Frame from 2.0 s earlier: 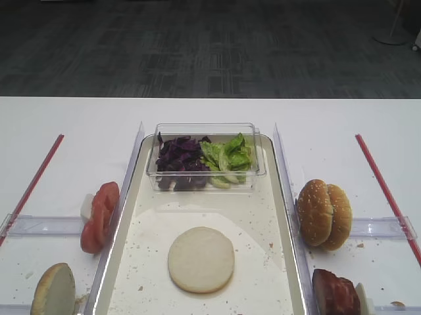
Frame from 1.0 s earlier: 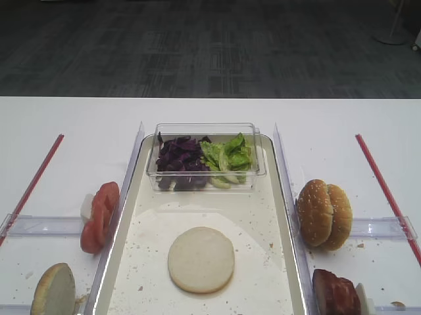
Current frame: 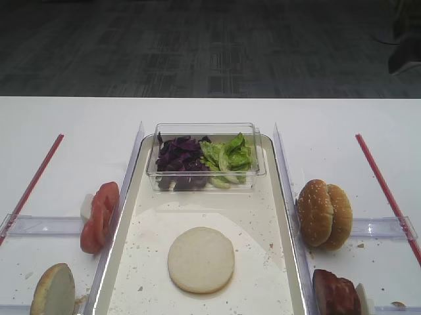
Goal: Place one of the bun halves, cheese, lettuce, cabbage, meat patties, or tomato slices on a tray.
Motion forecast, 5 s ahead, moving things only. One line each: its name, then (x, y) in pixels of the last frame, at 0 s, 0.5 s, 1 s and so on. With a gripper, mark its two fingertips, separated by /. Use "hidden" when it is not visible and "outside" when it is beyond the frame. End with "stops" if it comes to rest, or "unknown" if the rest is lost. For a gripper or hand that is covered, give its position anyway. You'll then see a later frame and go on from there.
robot's right gripper: (397, 68)/outside (356, 73)/(390, 75) (339, 108)/(370, 110) (335, 115)/(366, 118) (311, 121)/(341, 122) (259, 131)/(287, 128) (218, 146)/(246, 138) (215, 140)/(242, 131) (211, 148)/(237, 139) (209, 159)/(234, 150) (210, 166)/(232, 158)

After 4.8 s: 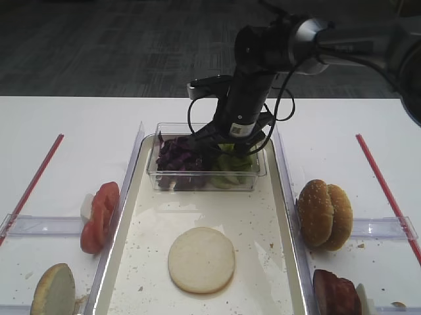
green lettuce leaf: (225, 156) (225, 156) (226, 156) (227, 157) (227, 149) (224, 128) (221, 110) (219, 102) (214, 97) (210, 145) (206, 193)
robot's right gripper: (209, 166)/(233, 157) (213, 167)/(231, 160) (221, 165)/(229, 162) (227, 165)/(230, 164) (229, 158)/(232, 157) (223, 124)/(227, 123) (222, 112)/(226, 111) (221, 107)/(225, 106) (202, 76)/(206, 75) (193, 119)/(198, 118) (197, 193)/(201, 191)

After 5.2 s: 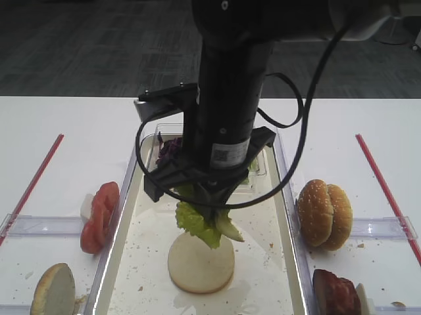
green lettuce leaf: (205, 216) (203, 231) (200, 244) (199, 255) stops
robot's right gripper: (201, 217)/(206, 214) (187, 240)/(192, 237) (190, 256)/(195, 253) (192, 259)/(196, 256) (194, 256)/(198, 253) (190, 258)/(207, 245) (179, 263)/(212, 237) (178, 263)/(214, 234) (167, 210)/(202, 182) (158, 181)/(192, 154) (169, 177)/(200, 148)

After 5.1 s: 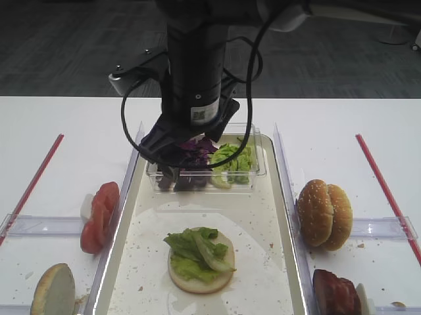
robot's right gripper: (174, 174)/(205, 145) (238, 137)/(269, 118) (314, 112)/(349, 103) (357, 106)/(394, 100) (363, 106)/(400, 98) (368, 89)/(407, 82) (401, 84)/outside outside outside stops

